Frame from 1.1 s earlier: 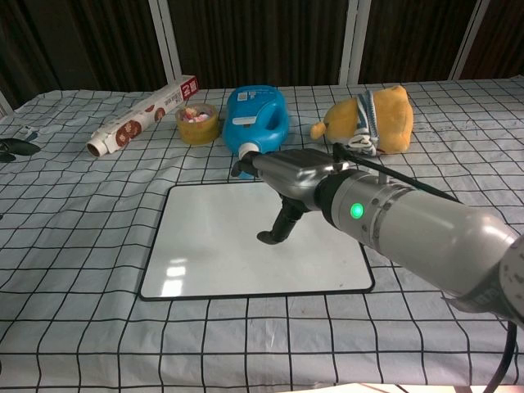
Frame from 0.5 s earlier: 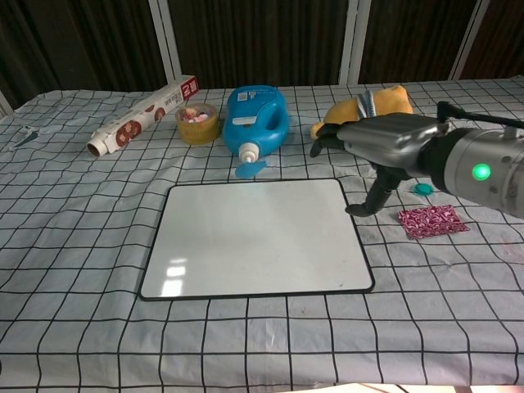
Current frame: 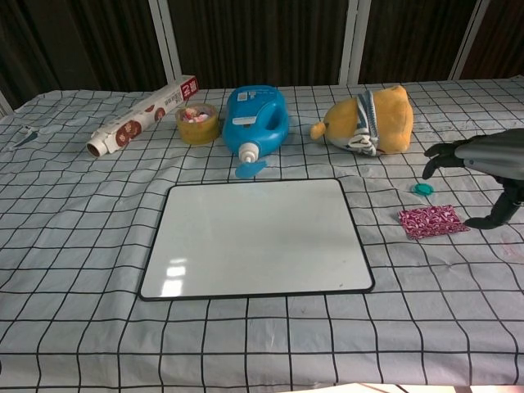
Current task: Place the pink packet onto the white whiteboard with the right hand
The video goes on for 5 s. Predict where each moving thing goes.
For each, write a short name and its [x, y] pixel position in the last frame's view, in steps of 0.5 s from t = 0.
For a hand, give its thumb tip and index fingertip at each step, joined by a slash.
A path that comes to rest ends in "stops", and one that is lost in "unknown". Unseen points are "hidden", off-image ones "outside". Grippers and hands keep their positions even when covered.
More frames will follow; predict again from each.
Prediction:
pink patterned packet: [432, 222] [432, 222] [427, 219] [327, 203] [260, 234] stops
round teal magnet: [423, 189] [423, 189] [423, 189] [423, 189] [423, 189] hidden [423, 189] [423, 189] [423, 191] [413, 190] [361, 191]
yellow plush toy: [367, 121] [367, 121] [367, 121] [367, 121] [367, 121] [367, 121] [378, 121] [376, 121] [351, 122] [352, 124] [348, 122]
right robot hand: [467, 223]/[426, 176] [460, 239]/[425, 201] [449, 231]/[431, 206] [350, 219]/[333, 190] [278, 251]/[263, 214] [344, 208]/[324, 165] [420, 190]/[405, 164] [431, 201]/[419, 181] [427, 201]/[419, 184] [414, 199]/[409, 184] [362, 202]/[357, 185]

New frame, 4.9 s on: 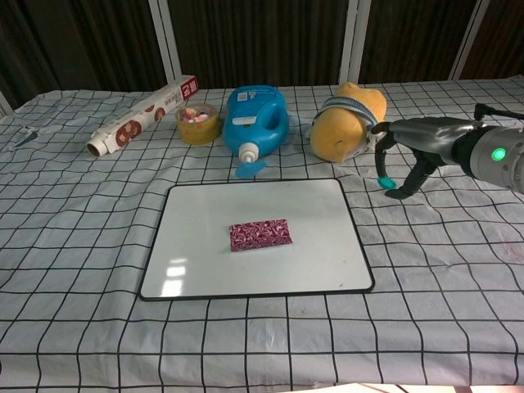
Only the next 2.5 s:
round teal magnet: [386, 183] [260, 222] [265, 226] [267, 237] stops
right robot hand: [387, 193]/[382, 178] [261, 235]/[256, 213] [268, 239]/[262, 219] [321, 231]/[287, 162] [400, 209]/[353, 127] outside

